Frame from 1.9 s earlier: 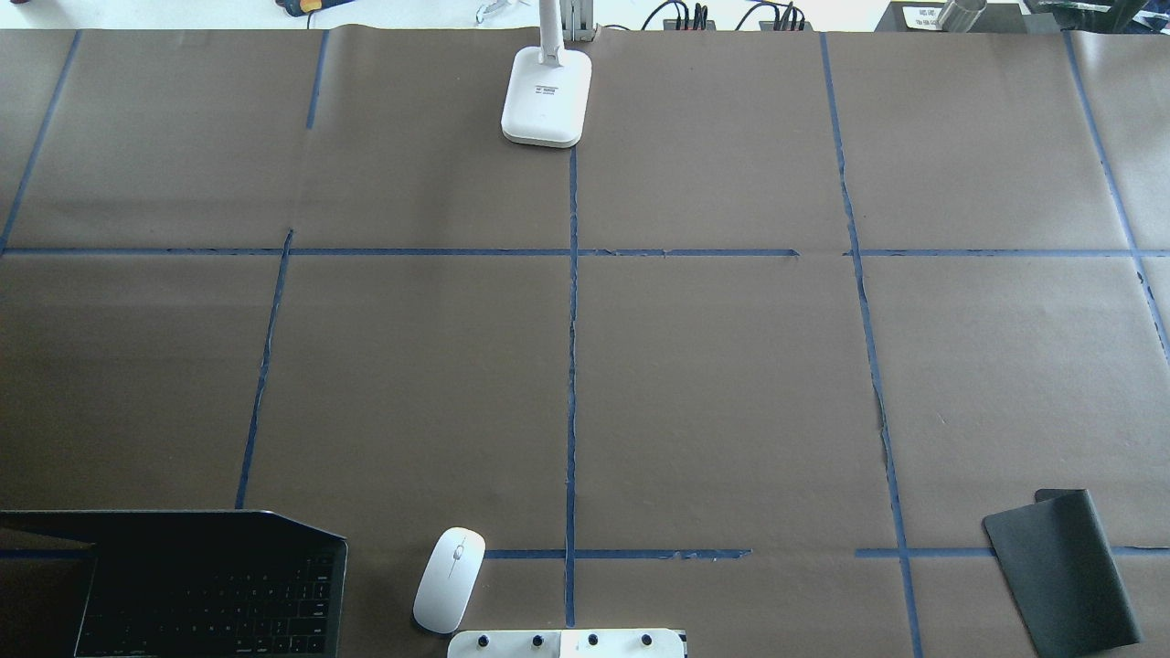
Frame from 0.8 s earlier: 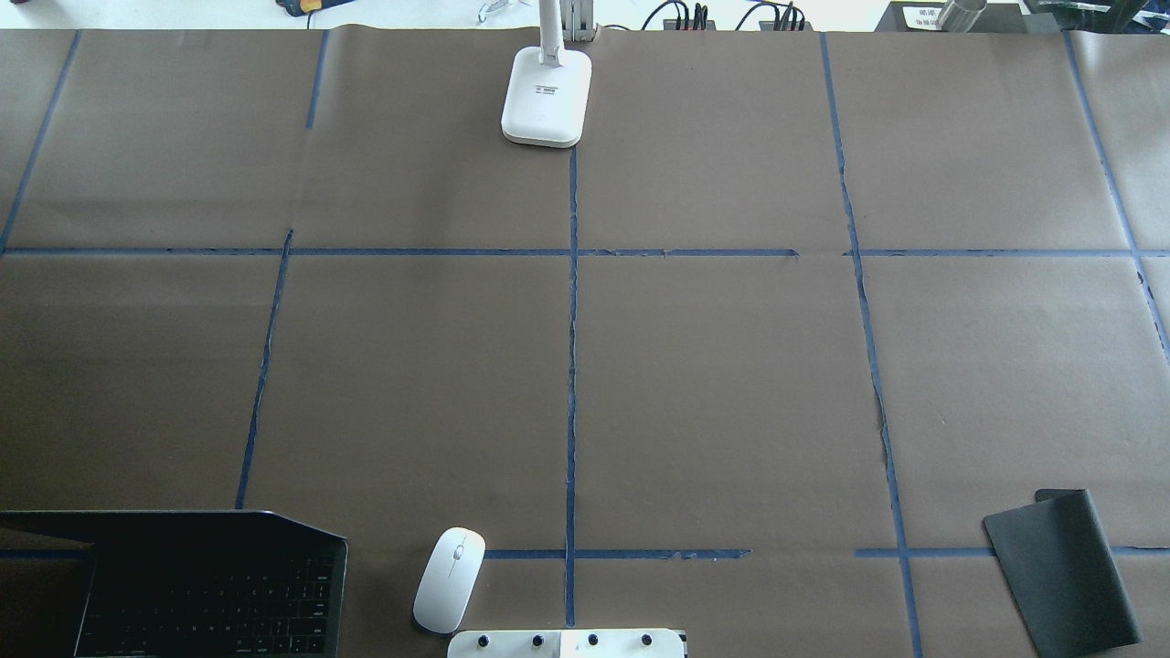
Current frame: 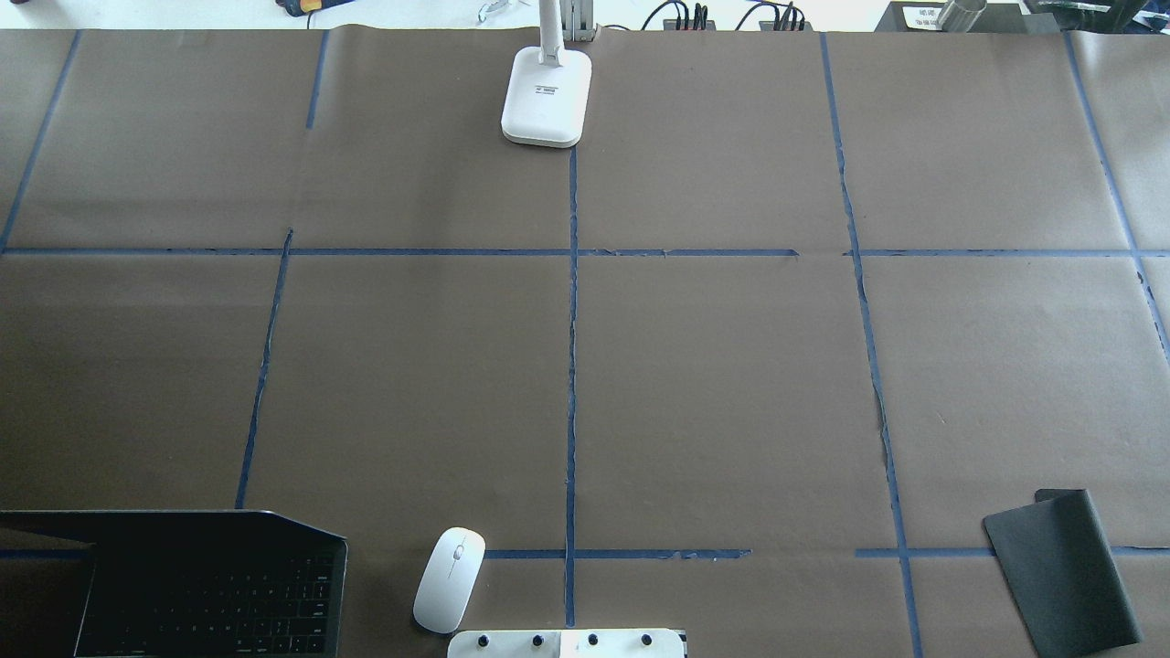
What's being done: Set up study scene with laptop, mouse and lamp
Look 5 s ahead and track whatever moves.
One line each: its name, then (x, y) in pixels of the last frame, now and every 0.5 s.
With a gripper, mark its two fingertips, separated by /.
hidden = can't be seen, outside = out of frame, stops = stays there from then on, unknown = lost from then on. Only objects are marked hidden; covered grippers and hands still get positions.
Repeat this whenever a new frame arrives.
robot's left gripper: outside outside outside outside outside outside/(70, 416) (37, 549)/(102, 456) (42, 558)/(103, 464) (63, 596)/(126, 502) (93, 600)/(154, 508) (101, 573)/(143, 508)

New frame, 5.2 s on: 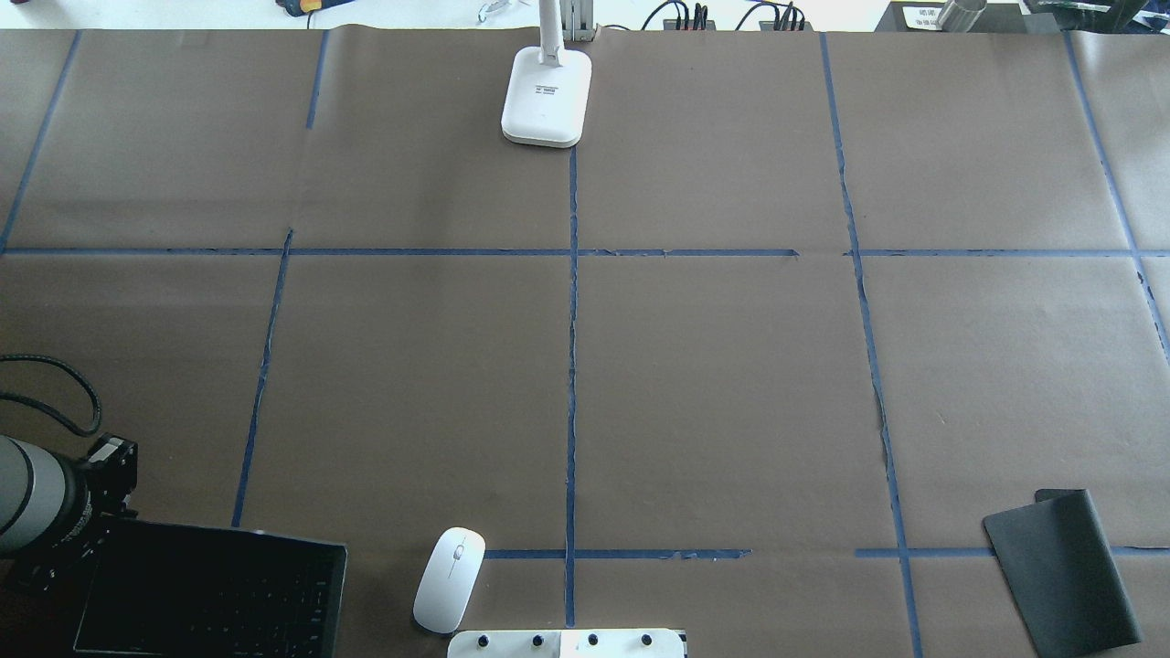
gray laptop: (201, 609) (215, 512) (228, 416) (267, 329) (371, 267) (463, 236) (509, 264) (536, 275) (547, 273) stops
robot's left gripper: (110, 537)/(128, 506) (79, 458)/(82, 452) (109, 345)/(111, 339) (201, 233)/(202, 228) (328, 167)/(328, 162) (426, 135)/(426, 131) (493, 181)/(492, 177) (525, 188)/(524, 184) (533, 185)/(532, 180) (538, 185)/(538, 178) (525, 218)/(527, 143)

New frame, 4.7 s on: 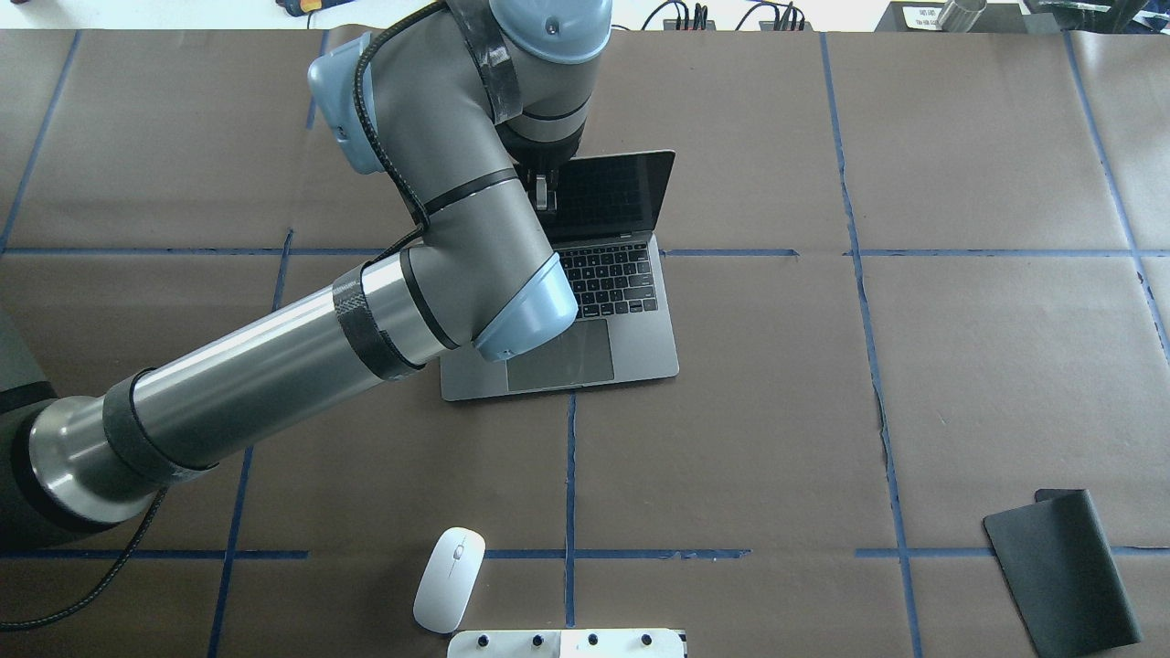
robot's left gripper: (535, 203)/(534, 160) (496, 229)/(504, 150) (445, 264)/(476, 183) (381, 334)/(445, 268) (361, 374)/(436, 320) (367, 389)/(444, 337) (371, 399)/(449, 348) (376, 408)/(453, 357) (375, 409)/(453, 358) (373, 410)/(451, 359) (365, 413)/(443, 362)
robot's right gripper: outside outside outside outside outside (1161, 408)/outside (1098, 476)/(1159, 476) (1085, 533)/(1145, 528) (1075, 573)/(1135, 565) (1084, 583)/(1142, 576) (1086, 580)/(1116, 576)

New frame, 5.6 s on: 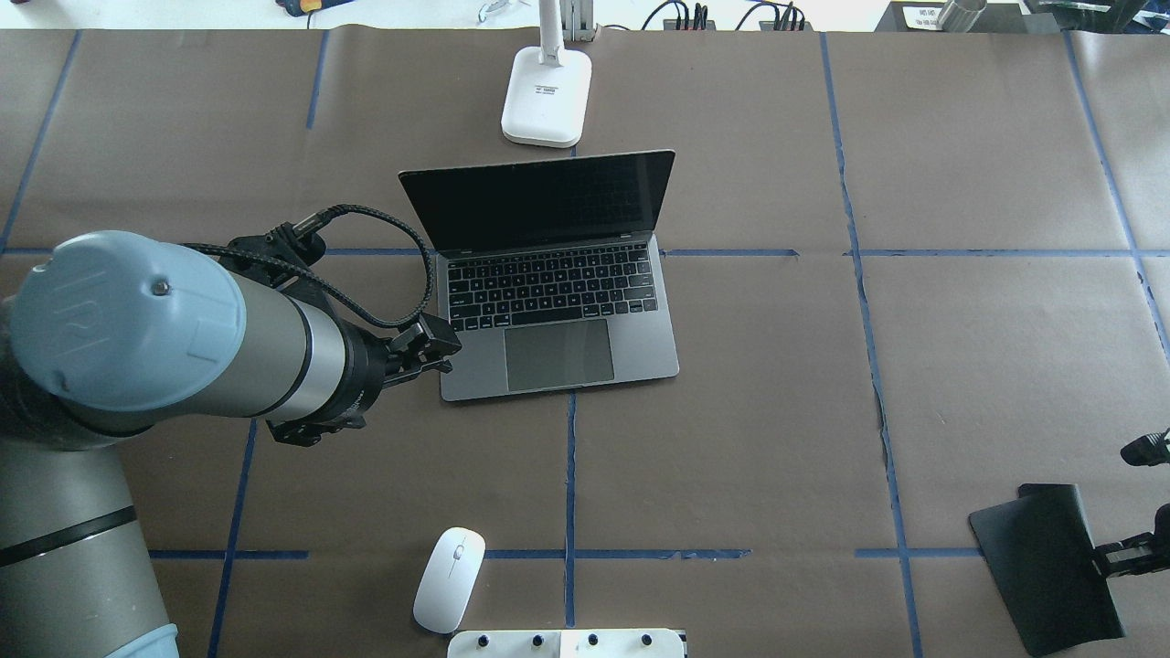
dark mouse pad: (1048, 568) (988, 516) (904, 445) (793, 373) (747, 338) (742, 327) stops
robot's left gripper: (362, 414)/(441, 363) (362, 414)/(441, 363) (362, 413)/(440, 363) (361, 410)/(439, 360) (361, 407)/(438, 357) (361, 404)/(438, 354) (352, 422)/(430, 378) (348, 504)/(431, 483) (380, 577)/(459, 570) (405, 580)/(481, 575) (411, 579)/(486, 573)
robot's right gripper: (1087, 571)/(1088, 571) (1033, 524)/(1034, 524) (939, 451)/(940, 451) (819, 379)/(820, 379) (773, 330)/(774, 330) (773, 324)/(779, 323) (764, 311)/(815, 309) (807, 277)/(871, 282) (883, 234)/(957, 236) (953, 206)/(1032, 199) (965, 199)/(1044, 191)

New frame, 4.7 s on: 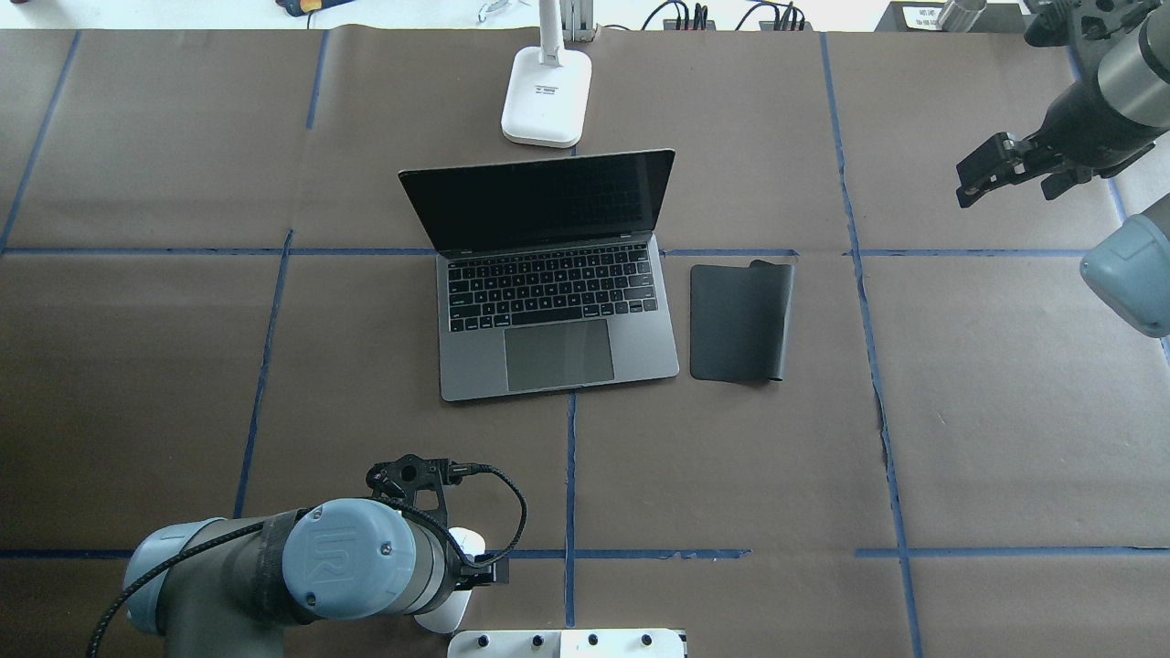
white computer mouse: (450, 579) (450, 579) (450, 579) (450, 579) (450, 573) (460, 540) (507, 477) (584, 425) (660, 373) (723, 330) (726, 323)
robot's left gripper: (410, 579)/(485, 574) (411, 578)/(485, 572) (410, 577)/(484, 571) (414, 573)/(485, 568) (428, 567)/(480, 563) (431, 536)/(481, 530) (476, 465)/(527, 456) (566, 410)/(617, 399) (657, 353)/(707, 340) (695, 318)/(743, 304) (697, 311)/(742, 298)
robot's right gripper: (962, 202)/(1041, 194) (965, 198)/(1044, 190) (964, 198)/(1043, 190) (964, 198)/(1044, 190) (965, 197)/(1045, 189) (967, 196)/(1047, 188) (993, 190)/(1072, 183) (1106, 205)/outside outside outside outside

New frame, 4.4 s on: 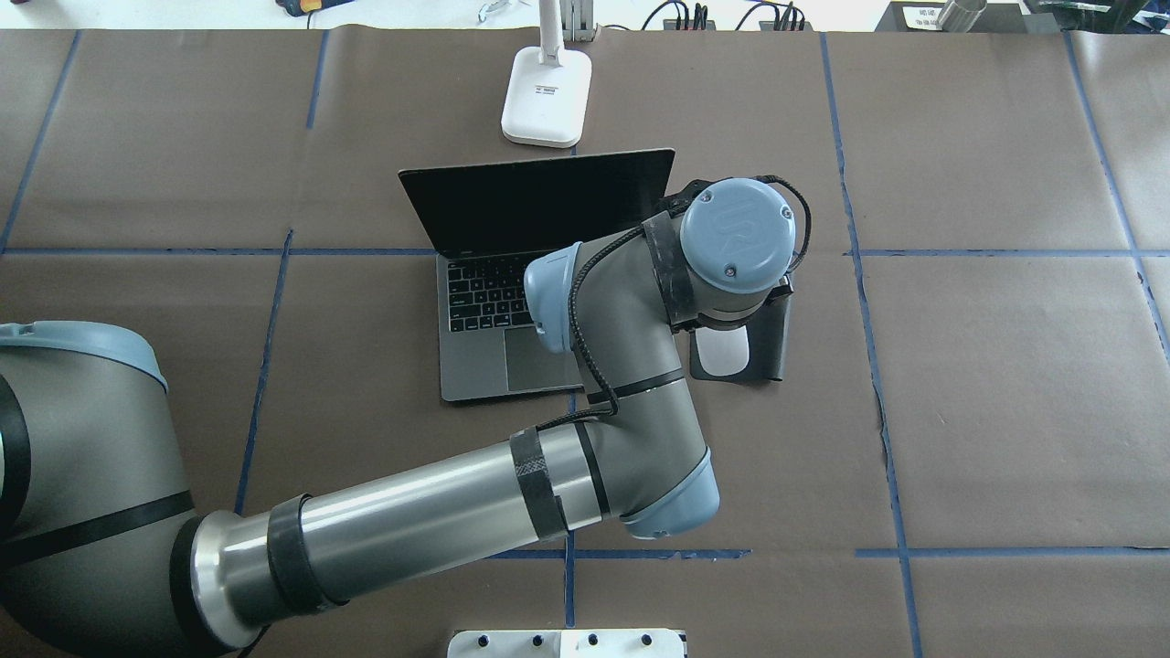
robot's left gripper: (690, 323)/(738, 310) (697, 311)/(742, 298) (701, 309)/(745, 296) (702, 307)/(765, 290) (702, 296)/(768, 276) (608, 310)/(678, 292) (464, 347)/(540, 337) (293, 316)/(369, 317) (49, 262)/(123, 277) outside outside

